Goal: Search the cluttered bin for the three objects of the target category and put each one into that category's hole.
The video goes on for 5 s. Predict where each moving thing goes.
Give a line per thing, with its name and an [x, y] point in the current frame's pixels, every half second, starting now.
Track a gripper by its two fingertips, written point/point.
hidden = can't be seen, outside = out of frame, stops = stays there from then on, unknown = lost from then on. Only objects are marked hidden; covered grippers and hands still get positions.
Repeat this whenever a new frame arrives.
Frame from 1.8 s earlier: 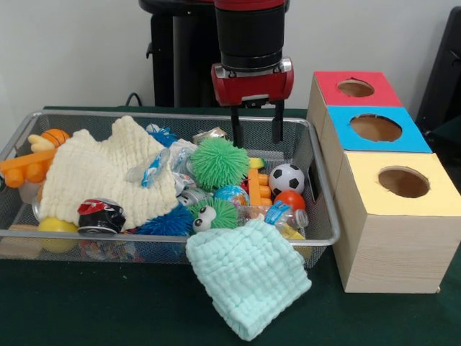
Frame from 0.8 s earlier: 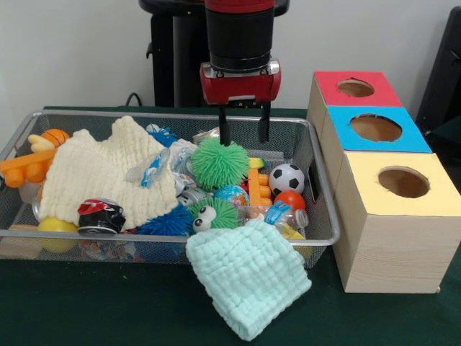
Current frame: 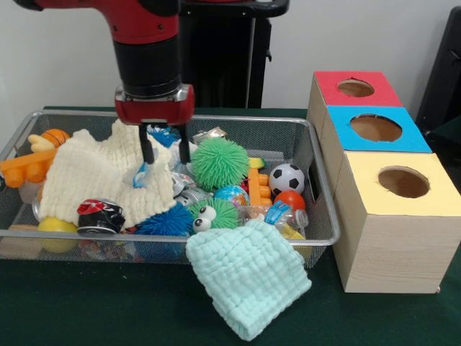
cream cloth: [107, 176] [107, 176] [107, 176] [107, 176] [109, 179] [113, 183] [113, 183] [114, 181] [122, 160] [152, 129] [196, 111]
crushed clear plastic bottle: [141, 171] [144, 169] [147, 168] [147, 168] [149, 168] [154, 169] [156, 169] [161, 163] [172, 149] [181, 166] [189, 183]
gripper: [178, 163]/[151, 163] [143, 171]/[116, 171] [126, 178]/[99, 177] [120, 191]/[92, 190] [125, 210]/[98, 210] [136, 235]/[109, 236] [121, 241]/[116, 241] [120, 229]/[120, 229] [128, 168]/[128, 168] [147, 105]/[147, 105] [209, 91]/[209, 91]

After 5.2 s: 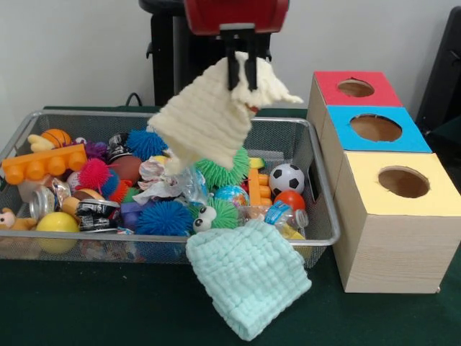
cream cloth: [218, 111] [277, 117] [276, 183] stops
crushed clear plastic bottle: [192, 185] [223, 191] [216, 190] stops
gripper: [238, 91]/[238, 91] [292, 90]/[292, 90] [317, 86]/[284, 88] [288, 86]/[254, 87] [187, 99]/[154, 98] [152, 125]/[120, 122] [160, 145]/[128, 143] [162, 139]/[132, 136] [166, 143]/[138, 142] [182, 163]/[155, 163] [197, 178]/[172, 179]

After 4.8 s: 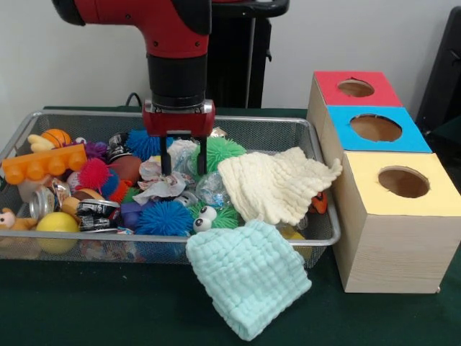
crumpled colorful paper: [164, 177] [160, 180] [155, 181] [154, 182] [155, 182] [159, 159] [188, 129] [233, 112] [281, 108] [322, 100] [344, 97]
gripper: [192, 172]/[167, 173] [194, 182]/[169, 182] [175, 181]/[151, 182] [162, 182]/[162, 182] [167, 179]/[167, 179] [167, 144]/[167, 144] [188, 102]/[188, 102] [233, 93]/[233, 93] [290, 85]/[290, 85] [331, 76]/[331, 76] [357, 70]/[357, 70]

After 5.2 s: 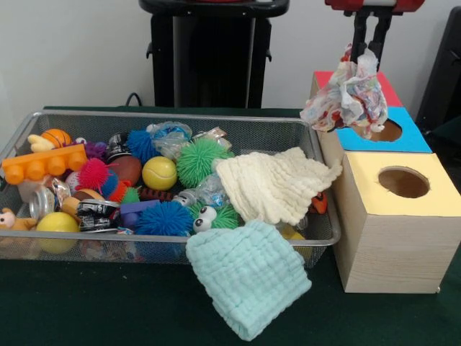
crumpled colorful paper: [349, 97] [338, 123] [340, 142] [367, 143] [394, 132] [405, 132] [402, 151] [396, 171] [388, 185] [379, 177] [383, 172]
gripper: [358, 72]/[358, 72] [349, 97]/[349, 97] [344, 128]/[344, 128] [372, 125]/[372, 125] [413, 106]/[413, 106] [415, 104]/[415, 104] [413, 123]/[413, 123] [409, 148]/[409, 148] [395, 161]/[395, 161] [376, 157]/[376, 157] [388, 149]/[388, 149]

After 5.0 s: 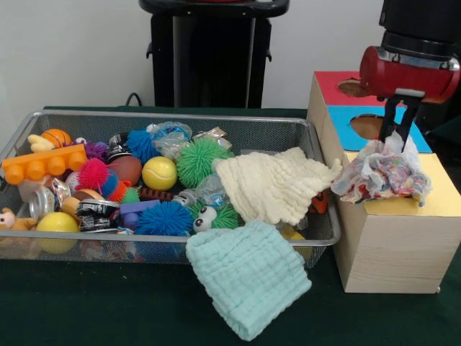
crumpled colorful paper: [383, 172] [394, 167] [396, 168] [390, 175] [388, 180] [389, 180] [390, 179] [395, 177] [398, 179] stops
gripper: [384, 151]/[384, 151] [401, 144]/[401, 144] [406, 143]/[406, 143] [399, 152]/[399, 152] [393, 173]/[393, 173] [387, 181]/[387, 181] [387, 186]/[387, 186] [381, 196]/[381, 196] [387, 203]/[387, 203] [403, 209]/[380, 207] [403, 209]/[380, 207]

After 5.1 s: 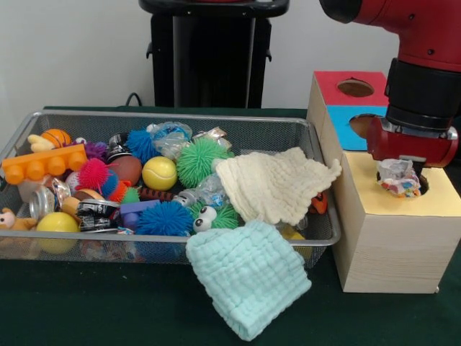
crumpled colorful paper: [400, 180] [400, 179] [405, 174] [416, 169] [416, 176] stops
gripper: [395, 208]/[387, 208] [391, 208]/[391, 208] [393, 191]/[393, 191] [421, 163]/[391, 160] [428, 157]/[396, 154] [428, 156]/[396, 153] [416, 156]/[399, 154] [407, 155]/[407, 155] [423, 156]/[391, 153] [423, 156]/[391, 153] [431, 140]/[398, 137]

